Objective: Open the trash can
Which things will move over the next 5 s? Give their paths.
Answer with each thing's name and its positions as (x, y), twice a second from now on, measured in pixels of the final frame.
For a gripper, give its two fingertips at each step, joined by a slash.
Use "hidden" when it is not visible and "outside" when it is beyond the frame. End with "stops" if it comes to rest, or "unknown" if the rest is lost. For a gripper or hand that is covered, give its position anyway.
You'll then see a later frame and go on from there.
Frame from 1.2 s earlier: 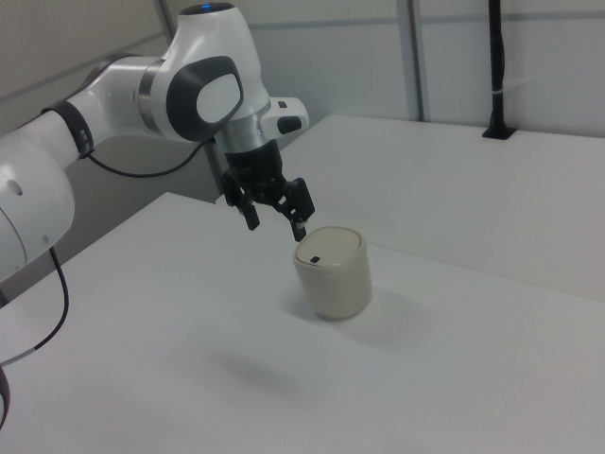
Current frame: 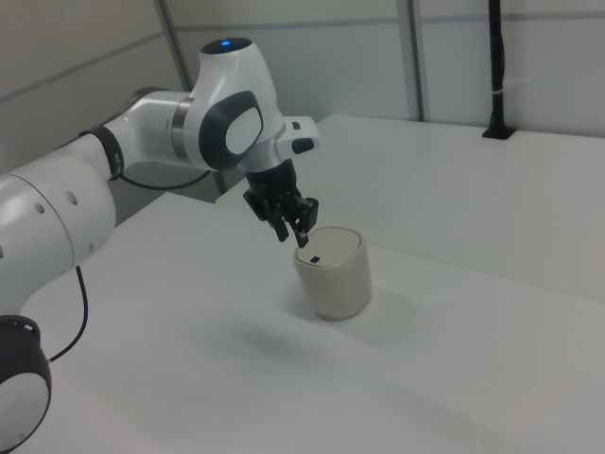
cream trash can lid: (328, 245) (328, 245) (328, 244) (328, 242) (328, 239) (330, 231) (333, 219) (335, 212) stops
gripper: (306, 245)/(285, 239) (310, 246)/(310, 246) (311, 252)/(311, 252) (324, 259)/(324, 259) (323, 252)/(322, 252) (316, 236)/(314, 235) (310, 236)/(288, 228) (304, 243)/(267, 232) stops

